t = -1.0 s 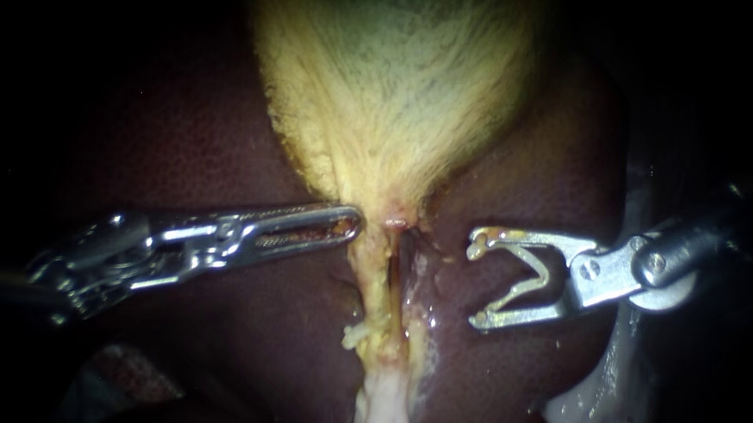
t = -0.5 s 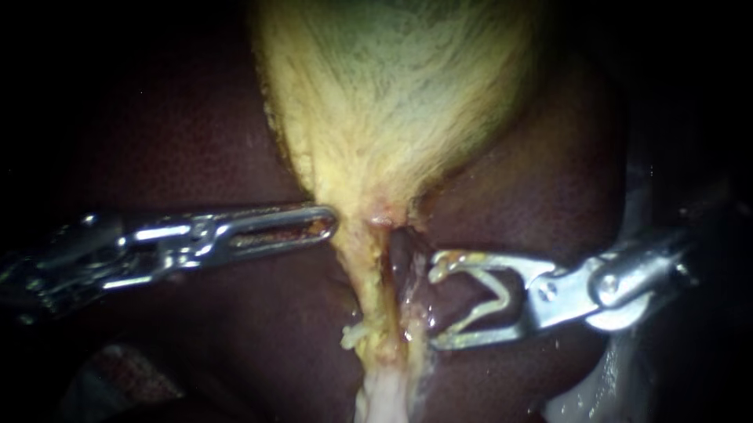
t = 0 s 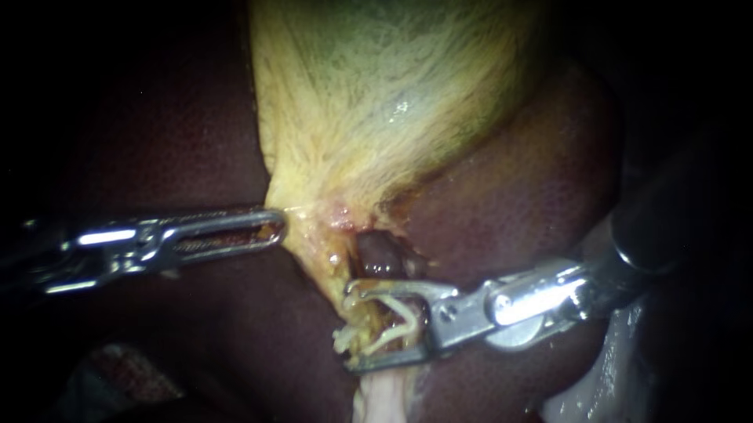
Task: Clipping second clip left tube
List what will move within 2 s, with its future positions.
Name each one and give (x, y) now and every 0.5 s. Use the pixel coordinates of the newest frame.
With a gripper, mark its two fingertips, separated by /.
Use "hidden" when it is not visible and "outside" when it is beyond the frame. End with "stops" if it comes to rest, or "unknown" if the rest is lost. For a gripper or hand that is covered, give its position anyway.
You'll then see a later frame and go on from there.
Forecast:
white surgical clip: (381, 325) (372, 323) (362, 320) (345, 333) (347, 337)
left gripper: (286, 222)/(285, 230) (288, 231)/(286, 240) (289, 240)/(288, 250) (296, 239)/(295, 248) (298, 239)/(297, 248)
right gripper: (348, 288)/(349, 365) (340, 289)/(340, 361) (331, 290)/(331, 356) (316, 310)/(314, 364) (317, 328)/(316, 348)

